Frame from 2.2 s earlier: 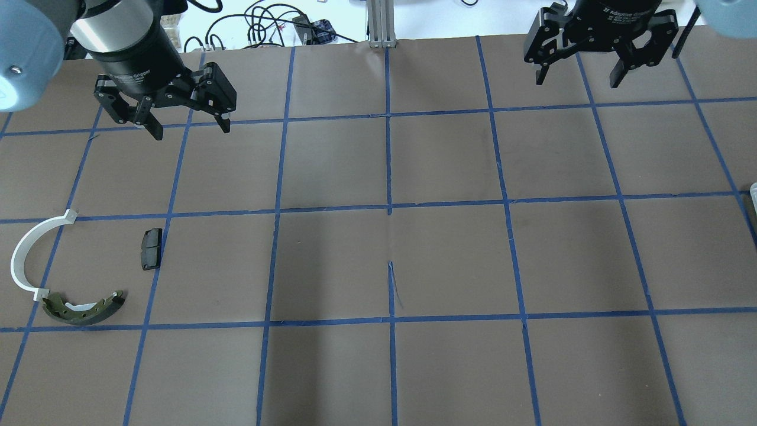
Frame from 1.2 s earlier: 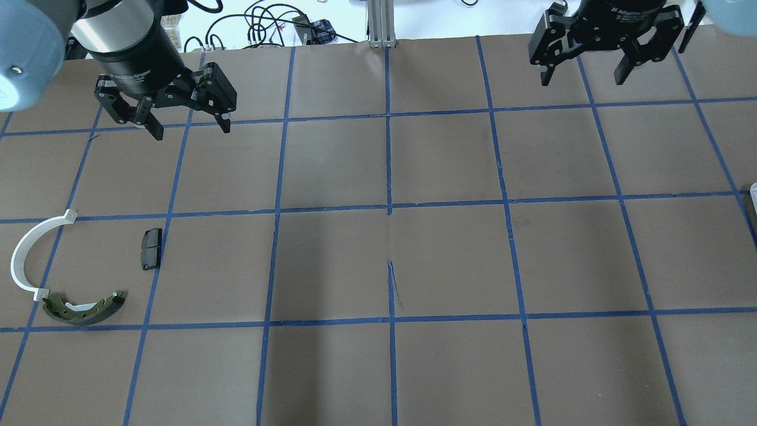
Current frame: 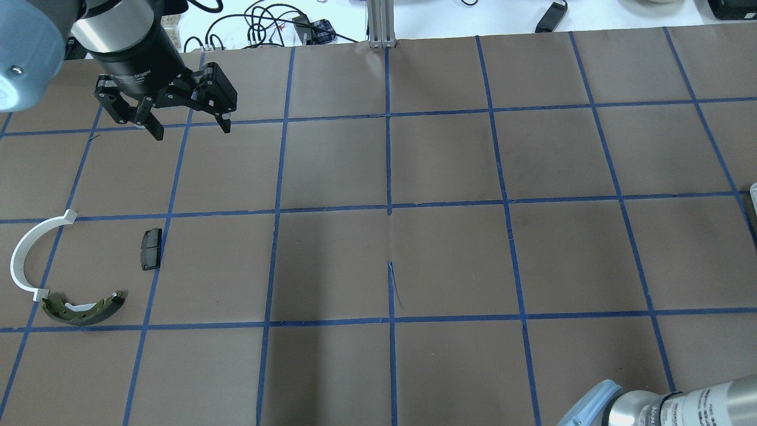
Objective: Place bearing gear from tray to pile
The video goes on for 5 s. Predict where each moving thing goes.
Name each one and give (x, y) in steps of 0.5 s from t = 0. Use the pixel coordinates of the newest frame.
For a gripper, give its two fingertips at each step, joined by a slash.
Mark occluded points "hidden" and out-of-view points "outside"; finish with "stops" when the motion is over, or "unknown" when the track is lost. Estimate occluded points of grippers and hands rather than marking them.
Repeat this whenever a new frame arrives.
small black bearing gear: hidden hidden hidden hidden hidden hidden hidden hidden hidden (578, 186) (517, 188)
robot's right gripper: outside outside outside outside outside outside outside outside outside (633, 192)/(648, 192) (488, 189)/(501, 191)

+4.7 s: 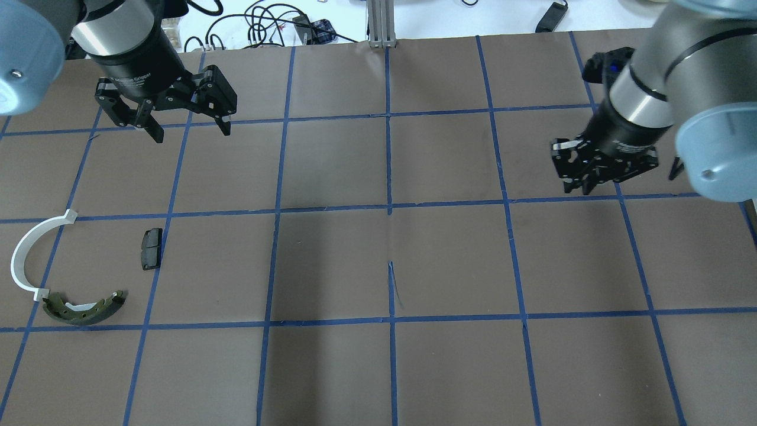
small black bearing gear: (578, 186) (482, 189) (417, 200) (393, 219) (386, 234) (382, 239) (382, 239) (382, 239) (382, 239) (382, 239) (364, 219)
robot's left gripper: (166, 139)/(227, 133) (166, 140)/(227, 134) (164, 141)/(226, 134) (169, 142)/(230, 136) (198, 144)/(255, 138) (281, 159)/(333, 154) (352, 200)/(398, 198) (360, 235)/(403, 232) (363, 243)/(401, 241) (370, 246)/(396, 244) (369, 230)/(378, 230)
robot's right gripper: (574, 189)/(589, 190) (444, 192)/(457, 194) (394, 203)/(405, 206) (385, 206)/(402, 210) (390, 168)/(436, 178) (500, 111)/(558, 117) (679, 121)/(747, 119) outside outside outside outside

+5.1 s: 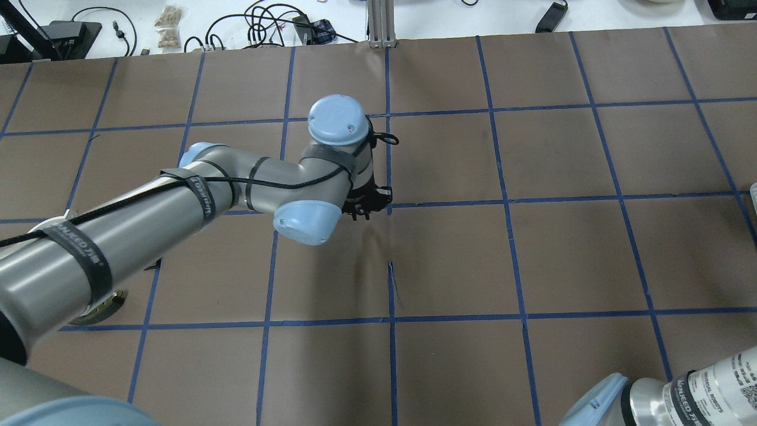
small black bearing gear: (361, 214) (250, 193) (155, 200) (130, 219) (122, 225) stops
small black bearing gear: hidden hidden hidden hidden hidden (583, 169) (465, 177) (407, 196) (381, 215) (371, 219) (369, 218)
robot's left gripper: (358, 220)/(368, 220) (248, 190)/(259, 189) (131, 206)/(140, 207) (100, 222)/(112, 223) (84, 190)/(123, 194) (112, 146)/(154, 151) (163, 142)/(208, 143) (211, 154)/(256, 154) (224, 166)/(268, 166) (256, 174)/(299, 170) (317, 193)/(359, 188)
robot's right gripper: outside outside outside outside outside (622, 162)/(638, 163) (462, 174)/(475, 176) (395, 193)/(406, 194) (389, 197)/(408, 199) (404, 145)/(451, 150) (480, 86)/(540, 92)

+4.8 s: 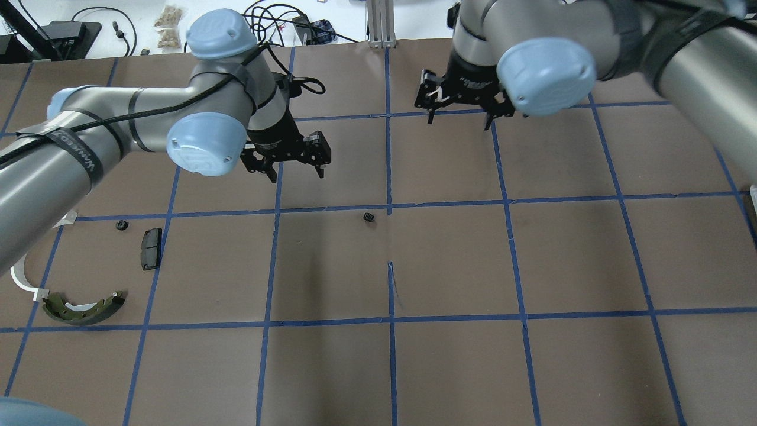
small black bearing gear: (369, 218) (369, 218) (369, 218) (372, 220) (332, 198) (247, 187) (151, 206) (118, 228) (115, 246) stops
robot's left gripper: (296, 186)/(339, 180) (345, 206)/(383, 204) (358, 219)/(394, 220) (368, 225)/(383, 226) (346, 206)/(356, 206) (248, 190)/(259, 190) (143, 205)/(153, 206) (105, 237)/(115, 238) (102, 240)/(119, 242) (90, 204)/(123, 211) (131, 167)/(169, 169)
robot's right gripper: (458, 101)/(513, 108) (503, 103)/(565, 103) (528, 127)/(592, 123) (535, 123)/(601, 118) (537, 123)/(603, 118) (540, 121)/(608, 116) (538, 117)/(605, 112) (543, 107)/(614, 102) (552, 99)/(627, 94) (555, 116)/(632, 111) (539, 115)/(609, 110)

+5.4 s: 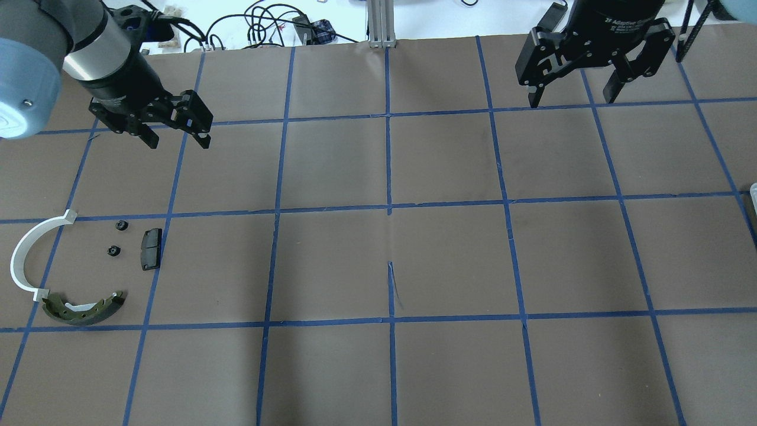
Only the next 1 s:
robot's left gripper: (161, 146)/(208, 146) (177, 142)/(234, 146) (173, 148)/(235, 145)
robot's right gripper: (535, 103)/(604, 98) (522, 94)/(589, 90) (517, 88)/(581, 85)

